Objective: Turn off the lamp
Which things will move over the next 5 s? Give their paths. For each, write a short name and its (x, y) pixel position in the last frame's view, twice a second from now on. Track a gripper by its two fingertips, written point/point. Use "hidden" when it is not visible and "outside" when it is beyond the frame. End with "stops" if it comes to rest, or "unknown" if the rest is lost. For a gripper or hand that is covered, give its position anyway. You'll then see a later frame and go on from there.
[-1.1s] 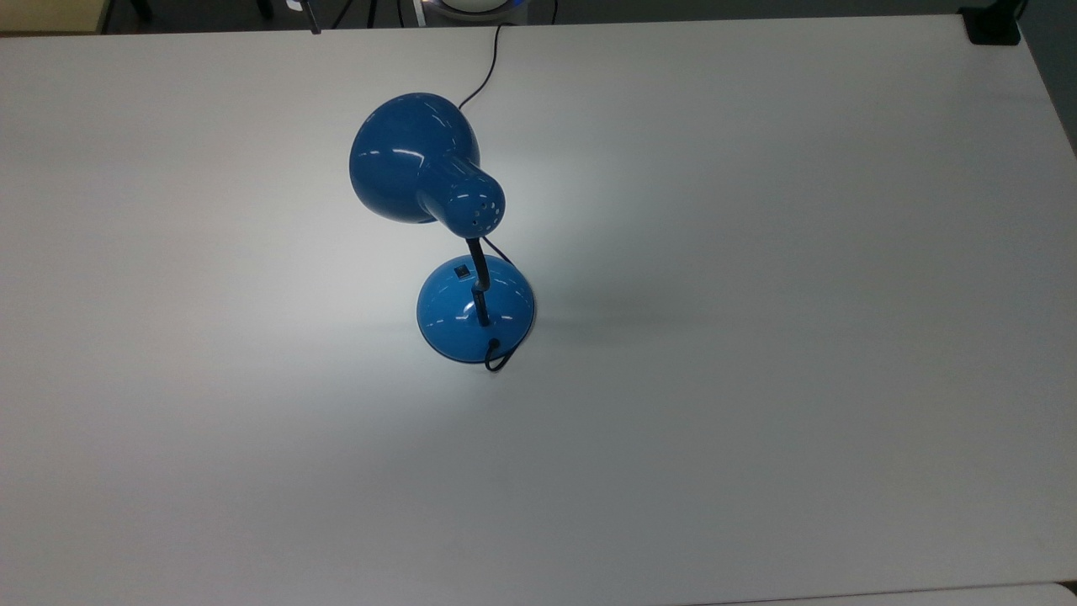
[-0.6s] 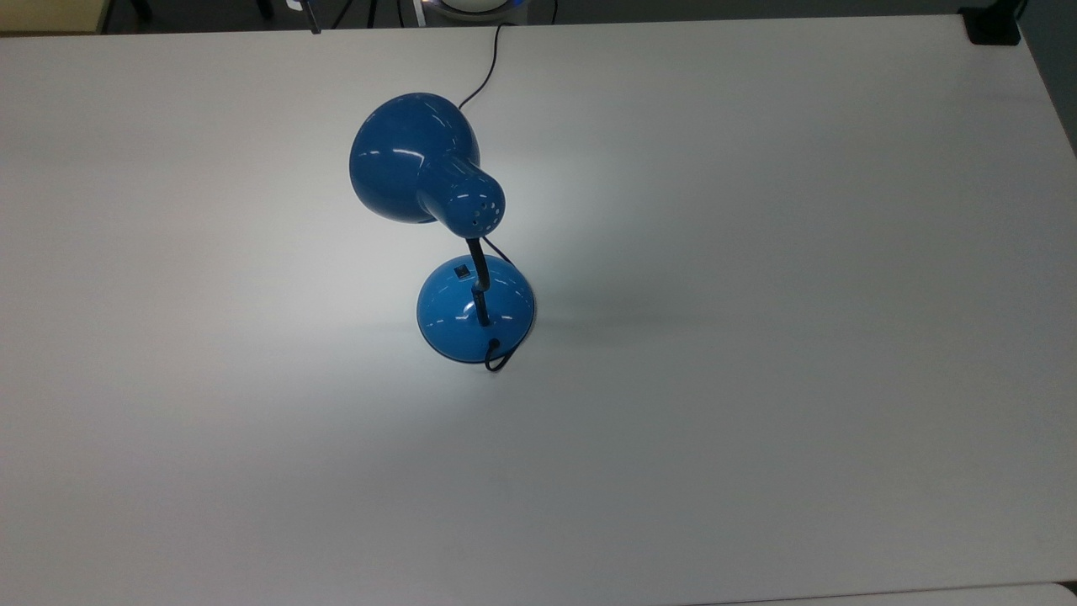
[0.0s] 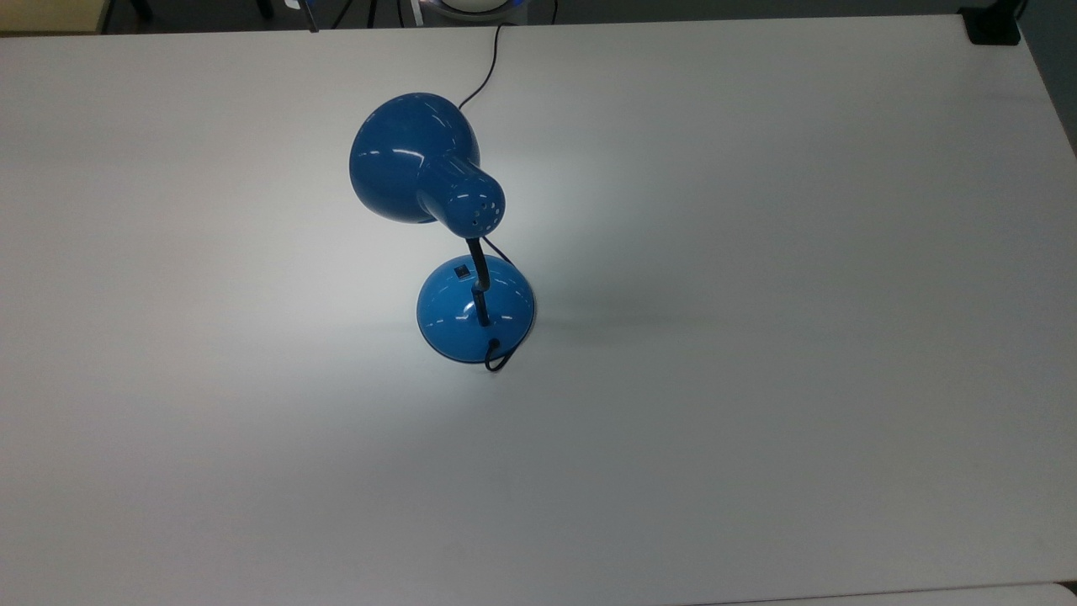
black two-finger gripper: (315, 30)/(374, 2) (323, 35)/(382, 5) (347, 101)/(409, 72) (390, 173)/(423, 155) (421, 222)/(436, 216) (441, 257)/(448, 255) (457, 274)/(464, 272) (461, 279)/(467, 277) (461, 279)/(468, 278) (462, 269)/(469, 267) (451, 215)/(461, 211)

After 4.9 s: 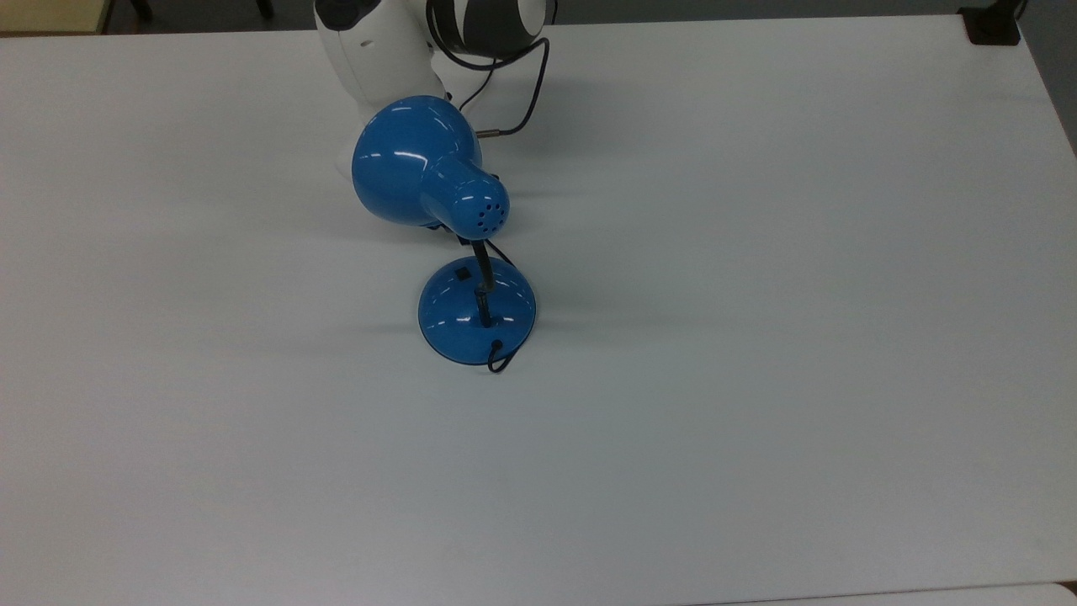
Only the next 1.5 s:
black two-finger gripper: (463, 244)/(471, 241) (421, 138)/(434, 133) (376, 46)/(407, 38) (335, 27)/(412, 10)

